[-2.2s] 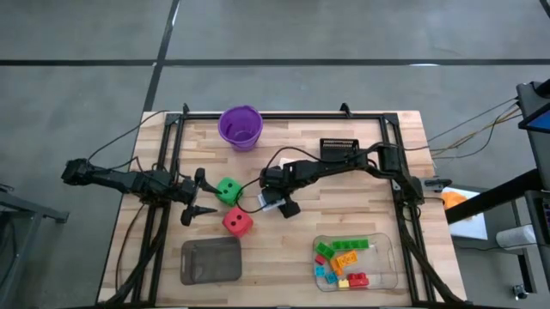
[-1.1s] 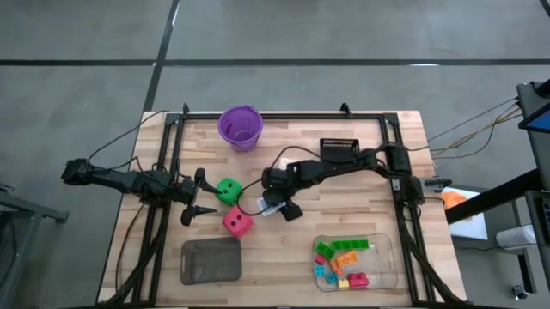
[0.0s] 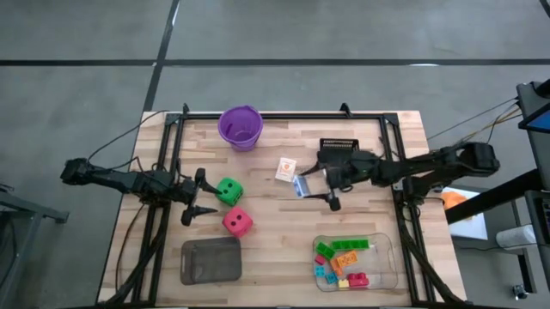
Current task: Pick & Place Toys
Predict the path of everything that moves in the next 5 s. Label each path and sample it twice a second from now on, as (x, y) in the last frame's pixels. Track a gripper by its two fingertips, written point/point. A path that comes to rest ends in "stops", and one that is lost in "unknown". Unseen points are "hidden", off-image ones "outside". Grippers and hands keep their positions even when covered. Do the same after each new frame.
blue card box: (301, 185) (308, 172) (316, 158) (323, 146) (330, 143) (335, 142) (337, 144) (339, 152) (339, 152) hidden hidden
robot's right gripper: (301, 195)/(297, 177) (308, 179)/(307, 162) (312, 167)/(313, 152) (322, 156)/(327, 143) (332, 152)/(338, 139) (336, 153)/(343, 140) (337, 154)/(344, 140) (333, 152)/(341, 137) (313, 162)/(317, 145) (293, 168)/(296, 152) (290, 154)/(295, 140)

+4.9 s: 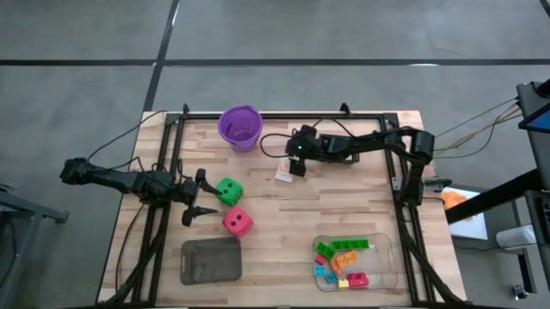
white and orange card box: (285, 170) (285, 170) (285, 170) (285, 170) (285, 170) (285, 170) (285, 171) (281, 177) (278, 183) stops
robot's right gripper: (289, 157)/(293, 142) (295, 153)/(298, 142) (294, 157)/(296, 146) (294, 154)/(297, 144) (294, 152)/(294, 151) (291, 168)/(291, 167) (288, 174)/(288, 174) (279, 186)/(279, 186) (283, 190)/(283, 190) (284, 184)/(284, 184) (292, 189)/(285, 177)

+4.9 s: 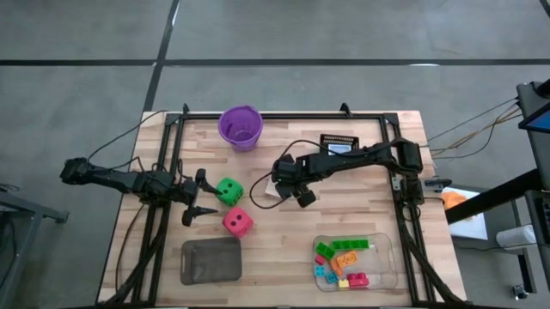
white and orange card box: (277, 185) (277, 185) hidden (276, 187) (276, 187) (275, 188) (273, 193) (272, 197) (272, 195) (273, 194) hidden
robot's right gripper: (290, 188)/(286, 181) (293, 186)/(282, 172) (286, 190)/(272, 176) (283, 192)/(268, 180) (284, 195)/(270, 181) (282, 194)/(272, 184) (282, 199)/(273, 189) (275, 204)/(272, 200) (276, 197)/(276, 197) (276, 198)/(276, 198) (279, 198)/(274, 193)

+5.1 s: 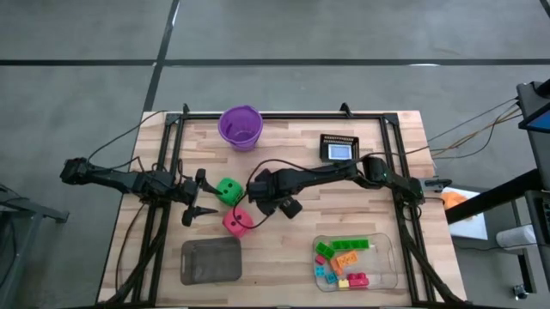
white and orange card box: hidden hidden (273, 192) (273, 192) (272, 193) (272, 194) (271, 197) (266, 199) (251, 188) (230, 168) (222, 150)
robot's right gripper: (280, 199)/(273, 191) (280, 197)/(269, 182) (281, 196)/(269, 181) (282, 200)/(269, 186) (281, 200)/(271, 189) (281, 199)/(272, 189) (280, 202)/(272, 191) (276, 203)/(268, 192) (269, 200)/(261, 189) (247, 185)/(238, 171) (214, 155)/(212, 135)

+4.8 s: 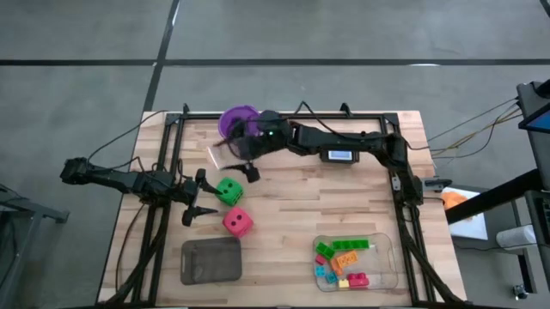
white and orange card box: (217, 156) (228, 141) (240, 130) (257, 131) (291, 135) (321, 138) (328, 137) (333, 137) (333, 143) stops
robot's right gripper: (223, 169)/(218, 151) (218, 142)/(220, 121) (236, 139)/(240, 122) (253, 140)/(258, 124) (288, 145)/(294, 130) (317, 144)/(323, 130) (330, 140)/(336, 127) (339, 144)/(344, 131) (338, 153)/(342, 139) stops

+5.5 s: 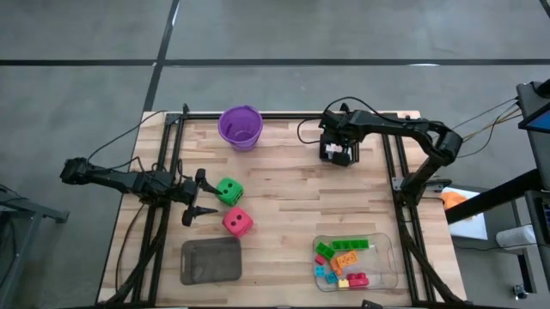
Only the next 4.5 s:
robot's right gripper: (339, 154)/(343, 139) (339, 152)/(342, 139) (317, 141)/(319, 131) (317, 153)/(316, 145) (324, 163)/(323, 160) (341, 164)/(341, 163) (344, 166)/(345, 165) (345, 183)/(345, 180) (347, 176)/(348, 169) (347, 177)/(348, 168)

